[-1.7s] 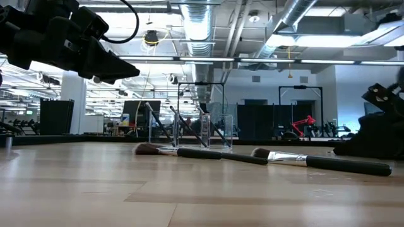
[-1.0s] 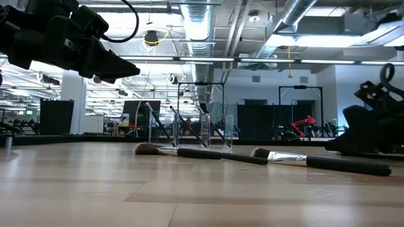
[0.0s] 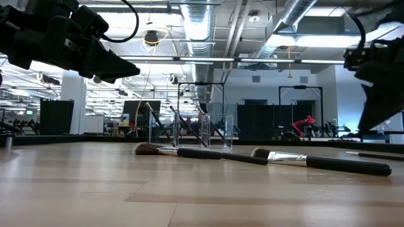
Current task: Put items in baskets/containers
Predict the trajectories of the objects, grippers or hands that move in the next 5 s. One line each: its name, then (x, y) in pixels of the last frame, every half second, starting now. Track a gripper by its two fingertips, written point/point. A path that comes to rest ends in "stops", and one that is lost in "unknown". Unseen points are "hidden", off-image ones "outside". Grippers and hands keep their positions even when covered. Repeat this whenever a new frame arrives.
slim black makeup brush: (379, 156) (373, 156) (369, 152) (365, 147) (284, 86) (232, 79) (216, 93) (199, 108) (206, 110) (211, 125) (211, 126)
robot's right gripper: (362, 130)/(365, 130) (362, 161)/(367, 160) (355, 161)/(355, 160) (340, 143)/(340, 143) (253, 78)/(253, 78) (209, 63)/(209, 63) (188, 83)/(188, 84) (184, 99)/(184, 99) (183, 100)/(185, 101) (183, 93)/(185, 94) (192, 51)/(193, 53)

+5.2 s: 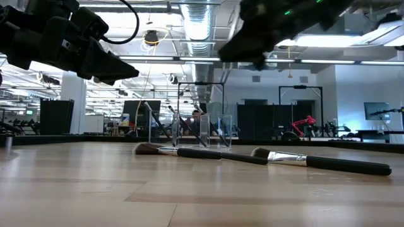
angled makeup brush with silver ferrule: (321, 162) (321, 162) (317, 162) (314, 163) (314, 163) (278, 127) (224, 85) (196, 87) (192, 113) (187, 123) (187, 123)
thin black detail brush: (235, 157) (235, 157) (230, 157) (226, 157) stops
black eyeshadow brush: (232, 158) (232, 158) (227, 158) (224, 158) stops
robot's left gripper: (138, 74)/(134, 72) (138, 71)/(135, 69) (140, 70)/(137, 68) (141, 70)/(137, 67) (141, 70)/(137, 67) (141, 70)/(137, 68) (141, 70)/(137, 67) (141, 70)/(137, 67) (138, 80)/(133, 77) (157, 105)/(142, 104) (187, 136)/(173, 140)
robot's right gripper: (218, 54)/(219, 59) (268, 104)/(273, 113) (266, 156)/(274, 160) (261, 137)/(267, 144) (253, 172)/(257, 176) (247, 161)/(247, 162) (205, 34)/(205, 34) (191, 71)/(191, 71) (183, 79)/(186, 79) (175, 48)/(184, 51) (182, 11)/(190, 16)

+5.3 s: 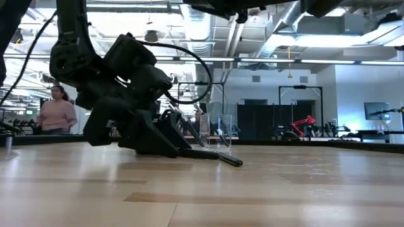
large fluffy powder brush: (177, 151) (179, 151) (166, 128) (160, 119) (159, 120) (157, 122) (160, 124) (169, 121) (191, 65) (173, 55) (167, 56)
thin black detail brush: (226, 157) (235, 158) stops
robot's left gripper: (189, 154)/(176, 158) (177, 167)/(174, 168) (166, 126)/(164, 127) (166, 121)/(164, 122) (164, 123)/(161, 124) (165, 123)/(161, 124) (164, 125)/(160, 126) (173, 73)/(167, 72) (159, 70)/(153, 68) (169, 68)/(167, 64) (173, 55)/(171, 50)
robot's right gripper: outside/(190, 5) (182, 4)/(189, 9) (185, 60)/(192, 70) (172, 122)/(180, 125) (160, 122)/(168, 124) (170, 128)/(172, 129) (170, 138)/(171, 138) (184, 131)/(186, 132) (212, 63)/(214, 63) (177, 68)/(180, 68) (174, 65)/(176, 66)

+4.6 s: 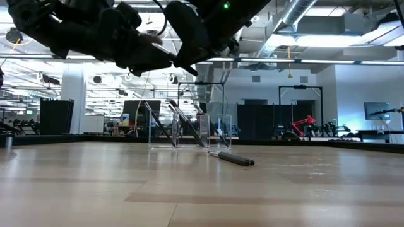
large fluffy powder brush: (168, 55) (167, 57) (169, 59) (165, 74) (158, 91) (157, 100) (156, 108) (155, 117) stops
robot's left gripper: (170, 65)/(168, 61) (174, 53)/(172, 48) (173, 49)/(173, 48) (172, 66)/(172, 66) (163, 83)/(163, 83) (155, 78)/(155, 77) (154, 97)/(154, 96) (155, 80)/(156, 79) (152, 61)/(153, 59) stops
robot's right gripper: (176, 66)/(178, 66) (174, 67)/(176, 67) (174, 69)/(178, 69) (190, 65)/(198, 63) (199, 39)/(207, 40) (200, 43)/(208, 43) (200, 43)/(208, 44) (192, 70)/(202, 75) (214, 122)/(226, 124) (389, 75)/outside outside

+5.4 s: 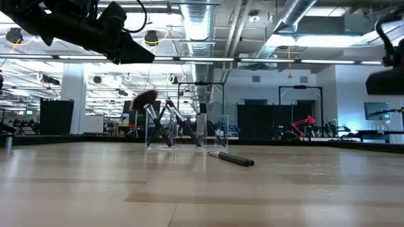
round blush brush: hidden hidden hidden (401, 157) (399, 157) (319, 98) (251, 79) (225, 93) (218, 103) (212, 114) (208, 120)
robot's right gripper: outside outside outside (379, 163)/(397, 163) (372, 167)/(380, 166) (296, 89)/(297, 89) (254, 59)/(254, 59) (201, 70)/(202, 70) (194, 93)/(195, 93) (192, 49)/(198, 51) (193, 107)/(206, 112)

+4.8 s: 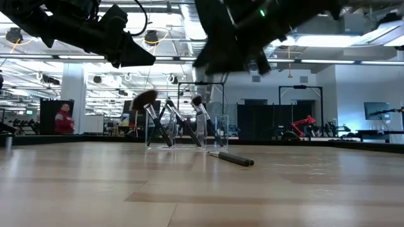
thin black detail brush: (234, 158) (234, 158) (234, 158) (242, 157) (259, 158) (267, 158) (285, 158) stops
black eyeshadow brush: (230, 158) (230, 158) (229, 158) (224, 158) stops
robot's right gripper: (193, 66)/(204, 72) (198, 135)/(211, 138) (208, 151)/(220, 153) (224, 160)/(230, 160) (240, 159)/(246, 158) (245, 145)/(251, 146) (250, 167)/(257, 167) (250, 173)/(260, 166) (249, 171)/(256, 164) (242, 121)/(248, 120) (239, 96)/(241, 100)

